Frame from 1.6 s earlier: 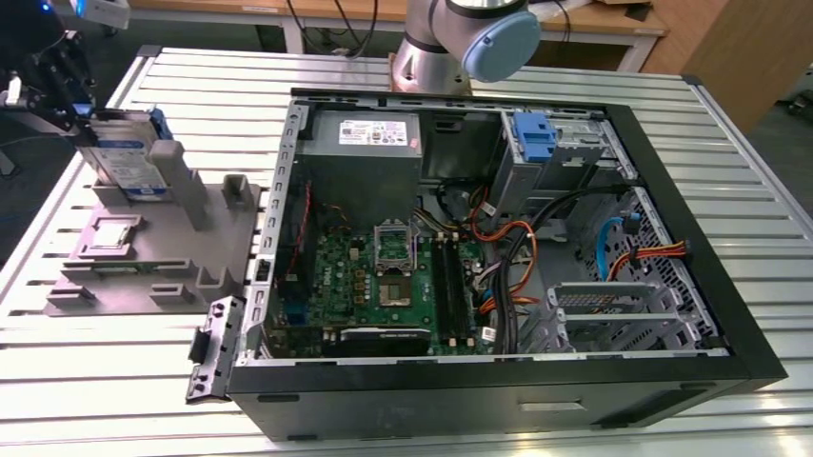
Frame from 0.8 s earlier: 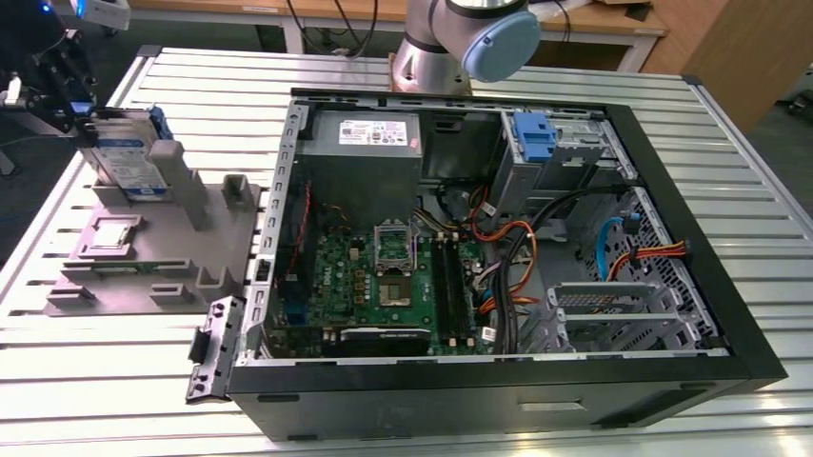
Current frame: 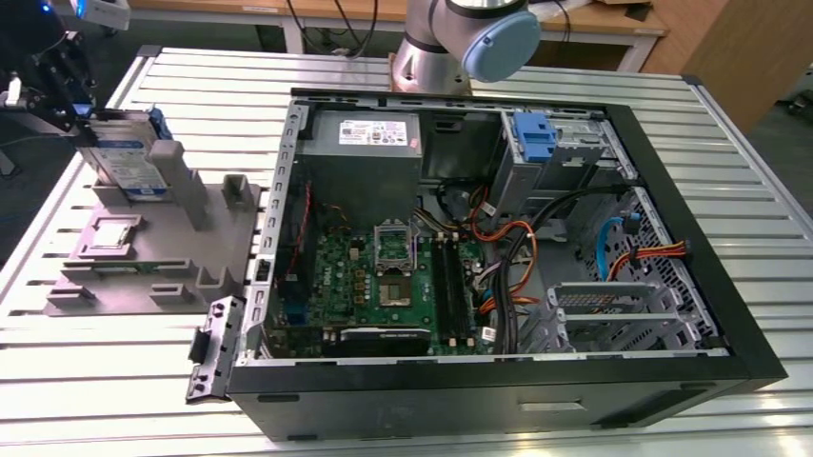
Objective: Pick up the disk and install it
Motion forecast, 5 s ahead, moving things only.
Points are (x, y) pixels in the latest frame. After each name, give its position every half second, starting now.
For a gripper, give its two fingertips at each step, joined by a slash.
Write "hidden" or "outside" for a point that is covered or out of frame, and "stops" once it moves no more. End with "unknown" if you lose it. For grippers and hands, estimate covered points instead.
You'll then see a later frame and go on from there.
hard disk in blue caddy: (130, 154) (130, 154) (129, 153) (127, 149) (126, 145) (123, 140) (122, 138) stops
gripper: (94, 131)/(85, 146) (94, 131)/(85, 146) (93, 130)/(85, 146) (91, 127)/(83, 142) (88, 121)/(79, 137) (84, 116)/(75, 131) (83, 113)/(74, 129) (83, 113)/(74, 129) (82, 112)/(73, 128) stops

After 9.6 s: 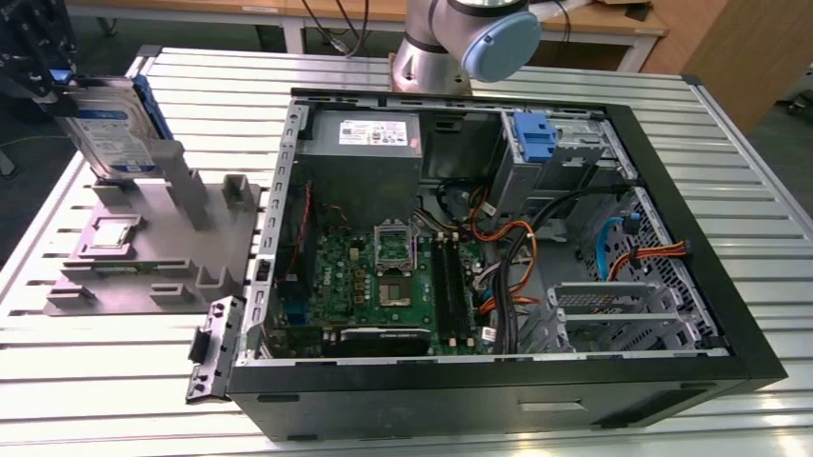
hard disk in blue caddy: (116, 127) (115, 126) (114, 125) (114, 124) (113, 123) (112, 122) (112, 121) (112, 120) (110, 118) stops
gripper: (75, 100)/(65, 116) (74, 99)/(64, 115) (74, 99)/(64, 115) (73, 97)/(63, 113) (72, 96)/(62, 112) (71, 95)/(61, 110) (71, 94)/(61, 110) (70, 93)/(60, 109) (66, 87)/(55, 102) stops

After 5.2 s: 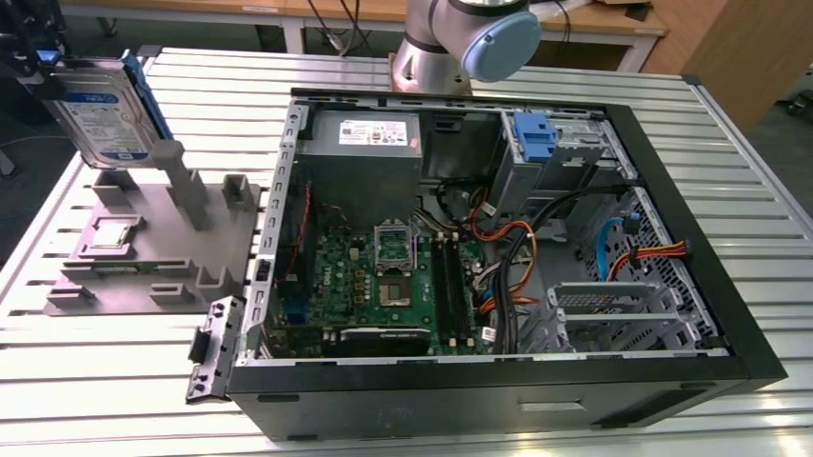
hard disk in blue caddy: (107, 112) (106, 109) (104, 107) (103, 105) (103, 103) (103, 103) (102, 103) (102, 102) stops
gripper: (63, 83)/(52, 98) (61, 79)/(50, 95) (59, 77)/(48, 92) (58, 75)/(47, 91) (57, 74)/(46, 90) (57, 73)/(46, 89) (57, 73)/(45, 89) (56, 72)/(44, 88) (55, 71)/(43, 86) stops

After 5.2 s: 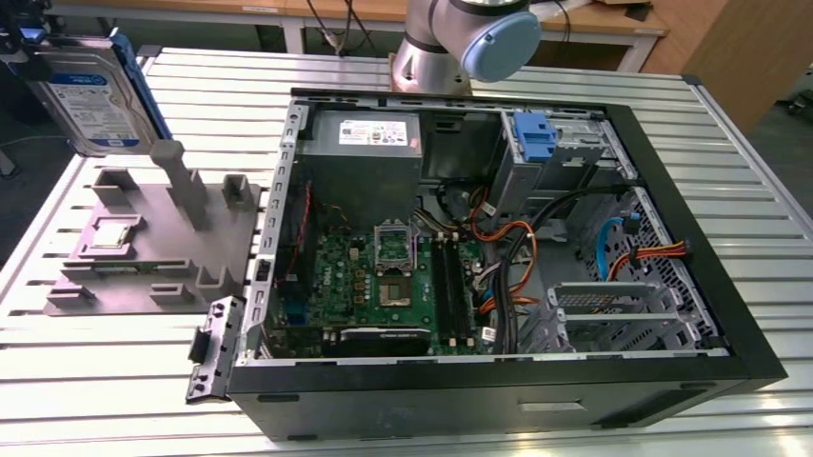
hard disk in blue caddy: (99, 95) (97, 92) (95, 88) (93, 84) (91, 81) (89, 78) (87, 75) (86, 72) (85, 70) stops
gripper: (50, 64)/(38, 80) (47, 60)/(35, 75) (44, 56)/(32, 71) (42, 52)/(29, 67) (40, 49)/(28, 65) (38, 45)/(25, 61) (35, 42)/(22, 57) (33, 39)/(20, 54) (32, 36)/(18, 51) (30, 33)/(16, 48) (28, 30)/(14, 45)

